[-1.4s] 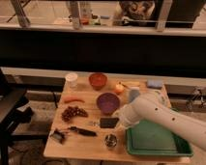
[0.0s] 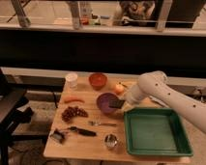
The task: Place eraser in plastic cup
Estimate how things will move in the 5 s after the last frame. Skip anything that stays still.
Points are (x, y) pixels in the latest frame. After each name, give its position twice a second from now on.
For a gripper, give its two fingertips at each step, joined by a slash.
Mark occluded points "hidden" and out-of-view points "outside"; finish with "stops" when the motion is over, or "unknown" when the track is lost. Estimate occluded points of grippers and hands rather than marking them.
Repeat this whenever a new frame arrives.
black rectangular eraser: (118, 104) (118, 103) (121, 110) (122, 105) (123, 100) (125, 96) (127, 93) (131, 91) (133, 92) stops
robot's right gripper: (122, 104)/(122, 103) (122, 107)/(121, 100) (124, 111)/(124, 109) (123, 105)/(123, 104) (125, 100)/(125, 99) (127, 96)/(127, 95) (131, 93)/(131, 92) (134, 92)/(134, 91) (135, 92)/(136, 91) (136, 92)/(137, 91) (135, 96)/(137, 86)

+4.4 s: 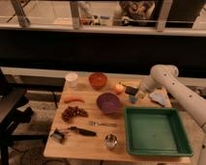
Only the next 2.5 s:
robot's right gripper: (136, 92)/(136, 91) (135, 95)/(137, 87) (134, 99)/(137, 82) (134, 99)/(137, 82) (133, 99)/(136, 82) (131, 97)/(133, 82)

